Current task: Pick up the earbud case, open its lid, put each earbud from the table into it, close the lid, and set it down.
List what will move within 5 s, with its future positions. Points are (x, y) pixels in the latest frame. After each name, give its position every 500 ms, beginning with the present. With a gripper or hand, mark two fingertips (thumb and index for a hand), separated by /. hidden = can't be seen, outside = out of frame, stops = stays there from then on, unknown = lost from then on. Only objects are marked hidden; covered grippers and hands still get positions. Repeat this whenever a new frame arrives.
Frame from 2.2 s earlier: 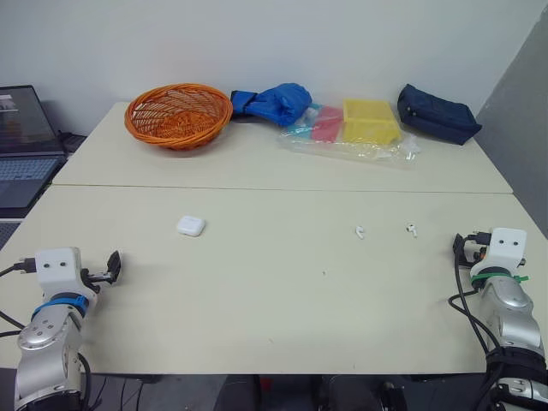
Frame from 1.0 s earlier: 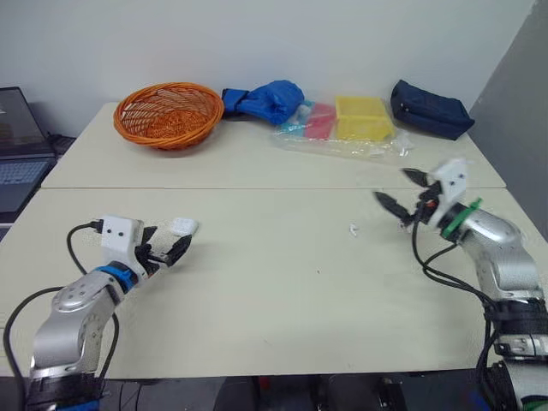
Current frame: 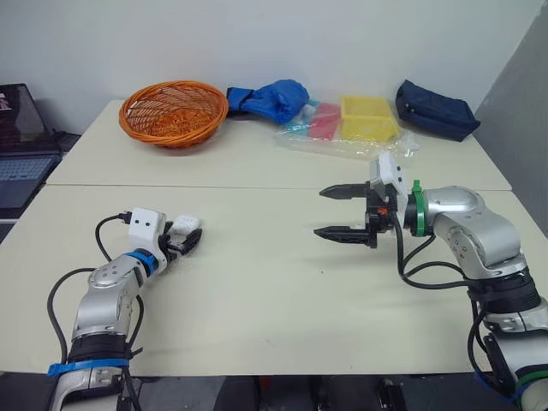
white earbud case: (185, 226) (185, 202) (214, 191) (242, 180) (266, 170) (270, 167) (276, 167) (284, 177) (277, 185) (273, 190) (274, 190)
left gripper: (172, 222)/(201, 229) (174, 201)/(197, 210) (207, 185)/(221, 203) (239, 168)/(245, 196) (266, 154)/(265, 190) (266, 149)/(271, 190) (263, 145)/(272, 190) (258, 147)/(261, 186) (271, 172)/(271, 192) (274, 178)/(271, 198) (276, 178)/(273, 198)
right gripper: (313, 231)/(319, 193) (315, 229)/(322, 193) (292, 213)/(298, 184) (268, 198)/(275, 175) (250, 185)/(257, 167) (256, 182)/(262, 167) (263, 181)/(269, 168) (275, 189)/(281, 174) (269, 197)/(275, 182) (266, 202)/(273, 186) (267, 202)/(274, 186)
human hand: outside outside outside outside outside outside outside outside outside (17, 174)/(20, 167) (36, 165)/(40, 158)

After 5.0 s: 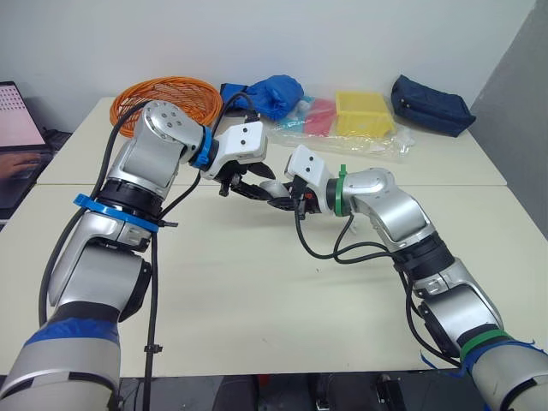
white earbud case: (274, 190) (275, 190) (273, 191) (265, 191) (265, 181) (269, 184) (273, 186) (250, 170) (231, 156) (232, 156) (238, 163)
left gripper: (276, 178)/(273, 198) (274, 180)/(273, 197) (269, 182)/(270, 198) (260, 184)/(266, 199) (260, 179)/(270, 190) (264, 183)/(274, 194) (267, 187)/(278, 198) (245, 173)/(257, 181) (227, 161)/(241, 167) (228, 160)/(242, 167) (234, 167)/(248, 175)
right gripper: (267, 202)/(274, 186) (268, 202)/(274, 185) (271, 202)/(278, 180) (286, 199)/(297, 160) (306, 187)/(317, 147) (305, 182)/(316, 145) (305, 176)/(316, 142) (322, 198)/(340, 179) (337, 221)/(357, 212) (346, 226)/(358, 220) (385, 242)/(390, 236)

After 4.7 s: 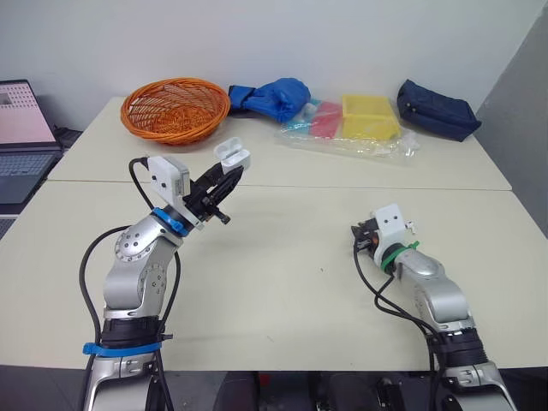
white earbud case: (233, 156) (241, 168) (248, 178) (248, 177) (248, 176) (248, 175) (250, 176) (262, 176) (269, 167) (269, 161) (269, 161)
white earbud: hidden hidden (458, 267) (466, 271) (472, 274) (473, 274) (425, 257) (320, 196) (268, 160) stops
left gripper: (229, 160)/(243, 167) (237, 172)/(251, 180) (244, 181)/(258, 190) (243, 180)/(257, 189) (243, 179)/(257, 187) (243, 178)/(257, 186) (245, 180)/(258, 188) (257, 179)/(271, 187) (264, 172)/(278, 181) stops
right gripper: (351, 227)/(359, 223) (408, 253)/(411, 245) (455, 274)/(453, 264) (462, 279)/(459, 264) (468, 283)/(464, 265) (470, 281)/(468, 268) (423, 262)/(423, 253) (315, 201)/(321, 193) (262, 165)/(271, 157) (259, 163)/(270, 155) (257, 168)/(271, 157)

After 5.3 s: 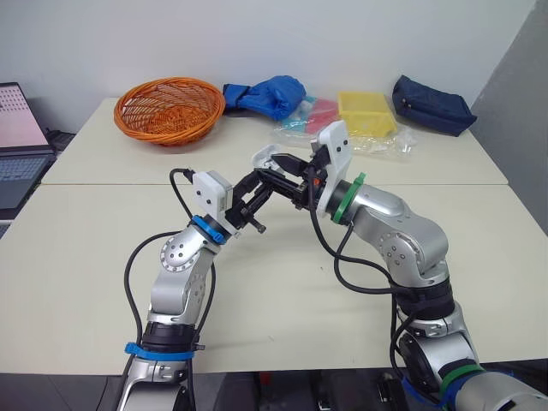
white earbud case: (268, 161) (260, 164) (253, 169) (251, 171) (252, 171) (253, 171) (252, 179) stops
white earbud: (266, 165) (258, 168) (251, 173) (247, 176) (249, 176) (250, 176) (250, 183) stops
white earbud: hidden (408, 223) hidden hidden hidden (438, 254) hidden hidden (488, 276) (491, 278) (494, 279)
left gripper: (262, 169)/(276, 178) (254, 169)/(270, 176) (248, 173)/(263, 180) (246, 176)/(261, 182) (247, 176)/(262, 182) (247, 176)/(262, 182) (247, 183)/(262, 190) stops
right gripper: (254, 170)/(271, 156) (302, 160)/(315, 140) (381, 209)/(398, 200) (398, 221)/(407, 218) (415, 240)/(420, 234) (432, 259)/(433, 250) (474, 281)/(470, 269) (482, 282)/(478, 265) (484, 282)/(480, 267) (487, 283)/(485, 271) (491, 285)/(489, 274)

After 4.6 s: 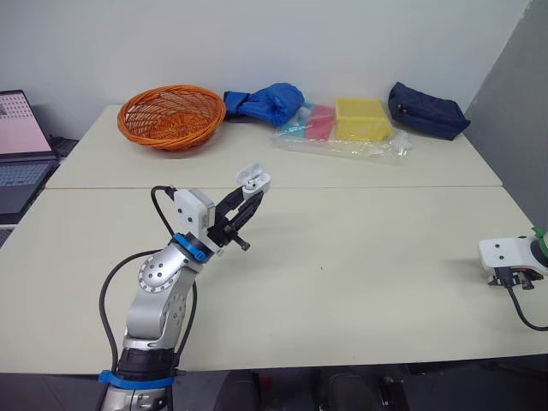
white earbud case: (253, 180) (254, 180) (254, 180) (254, 180) (255, 179) (257, 175) (262, 171) (267, 169) (269, 169) (273, 170) (289, 182)
white earbud: (251, 184) (251, 184) (252, 184) (252, 184) (252, 183) (255, 178) (259, 174) (264, 173) (266, 173) (269, 174) (286, 185)
white earbud: (492, 278) (494, 279) (497, 280) hidden (466, 278) (361, 195) (286, 145) (278, 155) (277, 161) (280, 167) (297, 180)
left gripper: (248, 184)/(264, 191) (249, 184)/(264, 191) (249, 184)/(265, 191) (249, 184)/(265, 191) (249, 183)/(265, 190) (252, 179)/(267, 186) (257, 175)/(271, 182) (262, 173)/(277, 180) (263, 173)/(279, 180) (267, 175)/(281, 182) (282, 185)/(295, 194)
right gripper: (488, 283)/(486, 272) (492, 285)/(490, 275) (496, 286)/(494, 277) (498, 288)/(495, 280) (477, 285)/(475, 276) (355, 199)/(360, 190) (278, 149)/(288, 140) (271, 158)/(281, 150) (269, 165)/(280, 153) (291, 145)/(301, 135) (300, 158)/(306, 155)

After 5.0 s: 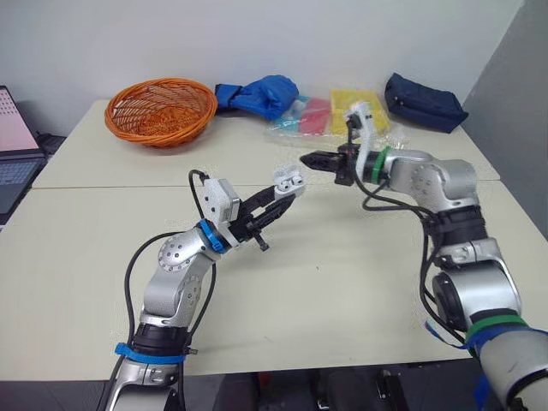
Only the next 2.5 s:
white earbud case: (289, 182) (287, 191) (284, 193) (280, 220) (275, 242) (271, 242)
left gripper: (282, 185)/(295, 194) (280, 189)/(292, 199) (279, 194)/(289, 202) (277, 217)/(285, 223) (252, 238)/(263, 243) (158, 249)/(188, 259)
right gripper: (300, 158)/(306, 155) (283, 175)/(289, 170) (295, 165)/(297, 158) (319, 221)/(322, 196) (340, 264)/(342, 224) (342, 254)/(345, 217)

